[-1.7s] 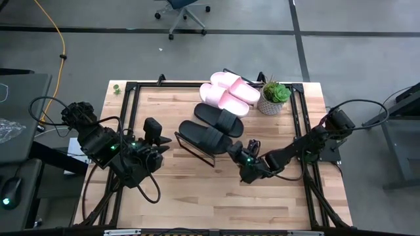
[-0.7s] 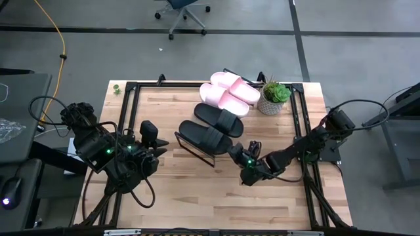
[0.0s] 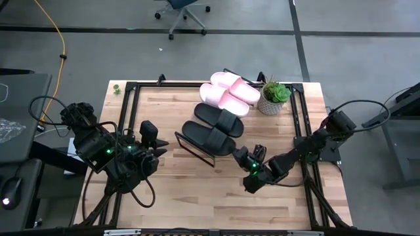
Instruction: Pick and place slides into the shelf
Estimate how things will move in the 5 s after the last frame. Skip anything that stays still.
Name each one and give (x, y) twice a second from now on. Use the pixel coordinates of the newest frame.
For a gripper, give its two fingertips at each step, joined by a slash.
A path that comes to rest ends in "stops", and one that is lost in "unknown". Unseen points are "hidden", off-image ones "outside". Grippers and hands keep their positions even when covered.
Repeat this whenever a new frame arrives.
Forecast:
robot's left gripper: (168, 143)/(167, 149) (168, 143)/(167, 149) (168, 144)/(167, 150) (168, 145)/(166, 151) (168, 143)/(167, 149) (174, 131)/(173, 138) (201, 97)/(199, 105) (200, 88)/(200, 92) (189, 104)/(189, 105) (180, 115)/(180, 116) (178, 123)/(178, 123)
robot's right gripper: (229, 148)/(231, 150) (229, 146)/(231, 148) (231, 146)/(233, 148) (233, 146)/(235, 148) (244, 142)/(245, 144) (274, 122)/(274, 119) (269, 109)/(268, 103) (270, 93)/(270, 89) (265, 100)/(264, 97) (263, 111)/(263, 111) (262, 114)/(262, 114)

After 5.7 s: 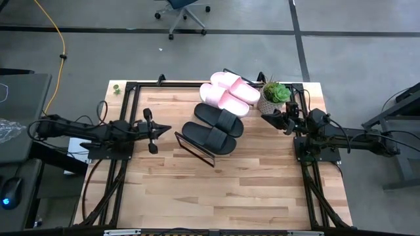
robot's left gripper: (172, 128)/(172, 128) (168, 128)/(168, 128) (168, 131)/(168, 131) (168, 144)/(168, 144) stops
robot's right gripper: (261, 115)/(261, 115) (261, 115)/(261, 115) (261, 116)/(261, 116) (280, 111)/(280, 111) (302, 109)/(302, 109) (284, 116)/(284, 116) (279, 118)/(279, 118) (263, 126)/(263, 126) (272, 127)/(272, 127) (264, 133)/(264, 133) (264, 133)/(264, 133)

